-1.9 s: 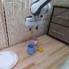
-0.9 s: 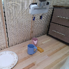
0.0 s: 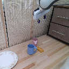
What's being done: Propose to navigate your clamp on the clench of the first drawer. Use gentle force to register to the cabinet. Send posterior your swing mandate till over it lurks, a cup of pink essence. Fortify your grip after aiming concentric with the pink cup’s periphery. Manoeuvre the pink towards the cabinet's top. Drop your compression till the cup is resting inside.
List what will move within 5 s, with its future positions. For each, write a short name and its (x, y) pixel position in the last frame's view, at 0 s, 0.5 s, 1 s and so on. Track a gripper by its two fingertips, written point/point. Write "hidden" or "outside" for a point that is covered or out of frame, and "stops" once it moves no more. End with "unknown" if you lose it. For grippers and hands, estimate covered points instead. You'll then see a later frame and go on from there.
gripper: (44, 19)/(39, 22) (45, 19)/(41, 24) (47, 19)/(43, 24) (50, 16)/(46, 22) (52, 15)/(49, 21) (57, 14)/(53, 20) (61, 13)/(58, 20) (64, 14)/(62, 21) (64, 16)/(62, 22) (64, 17)/(62, 23) (64, 16)/(63, 20)

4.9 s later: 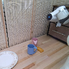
brown fabric drawer: (61, 17) (61, 17) (61, 18) (60, 18) (59, 19) (59, 19) (58, 19) (57, 20) (57, 21) stops
gripper: (64, 16)/(63, 20) (64, 17)/(64, 18) (61, 18)/(61, 19) (60, 18)/(60, 19) (59, 19)/(58, 20) (58, 19)/(57, 20) (56, 19)/(55, 20) (53, 21)/(52, 23) (52, 17)/(50, 22) (50, 16)/(46, 23) (47, 20)/(42, 25)

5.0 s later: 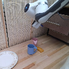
pink cup: (35, 42) (35, 42) (35, 42) (35, 42) (35, 42) (35, 42) (35, 42) (35, 42) (34, 42) (32, 42) (30, 37)
gripper: (47, 20)/(42, 25) (44, 23)/(39, 28) (43, 25)/(38, 28) (44, 25)/(39, 28) (43, 29)/(38, 32) (42, 34)/(36, 37) (41, 40)/(36, 41) (40, 41)/(35, 42) (38, 41)/(37, 41) (35, 41)/(35, 41) (33, 36)/(33, 36)

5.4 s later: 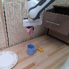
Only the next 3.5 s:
pink cup: (30, 31) (31, 24) (33, 16) (38, 8) (44, 3) (52, 0) (55, 2) (56, 6)
gripper: (33, 29)/(33, 29) (34, 23)/(34, 23) (37, 16)/(36, 16) (40, 8)/(40, 8) outside outside outside (59, 6)/(59, 6)

